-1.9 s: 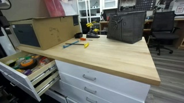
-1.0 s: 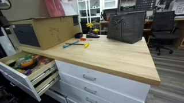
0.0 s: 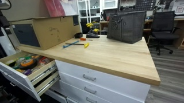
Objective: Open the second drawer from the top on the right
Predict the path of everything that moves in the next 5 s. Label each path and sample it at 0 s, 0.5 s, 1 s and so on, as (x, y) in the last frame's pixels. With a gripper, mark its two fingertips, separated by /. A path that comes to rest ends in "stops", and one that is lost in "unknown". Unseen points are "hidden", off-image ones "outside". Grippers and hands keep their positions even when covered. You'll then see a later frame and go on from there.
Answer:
gripper: (10, 34)/(3, 36) (13, 36)/(7, 37) (27, 44)/(22, 44) (40, 51)/(36, 50) (50, 55)/(47, 53) (56, 63)/(55, 60) (60, 74)/(62, 69) (60, 80)/(63, 74) (60, 79)/(62, 74) (62, 86)/(64, 80) outside

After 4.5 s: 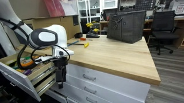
gripper: (62, 87)/(65, 81) outside outside outside outside outside outside outside/(82, 102) outside/(80, 96) outside/(82, 92) (80, 101)/(85, 89)

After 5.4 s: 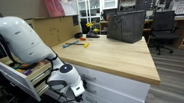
white drawer with metal handle: (93, 91) (93, 91) (93, 91) (92, 91) (92, 92) (91, 93) (88, 93) stops
gripper: (83, 100)/(86, 89) (84, 102)/(88, 91) (84, 102)/(88, 91) (84, 102)/(88, 92) outside/(88, 93) outside/(86, 96) outside outside outside/(76, 101) (65, 99)/(73, 85) (63, 99)/(73, 87)

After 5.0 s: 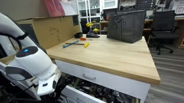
white drawer with metal handle: (87, 94) (87, 94) (87, 94) (87, 94) (86, 95) (84, 95) (82, 96) (80, 97) stops
gripper: (63, 99)/(73, 87) (71, 100)/(80, 89) (73, 96)/(81, 87) (71, 99)/(79, 90) outside/(77, 95) outside outside outside/(72, 102) (65, 102)/(72, 88) (65, 88)/(72, 75) (61, 75)/(65, 65)

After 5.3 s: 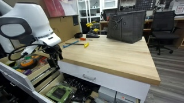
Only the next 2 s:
gripper: (59, 69)/(62, 60) (55, 57)/(56, 49) (48, 43)/(48, 38) (39, 35)/(39, 31) (27, 26)/(25, 23)

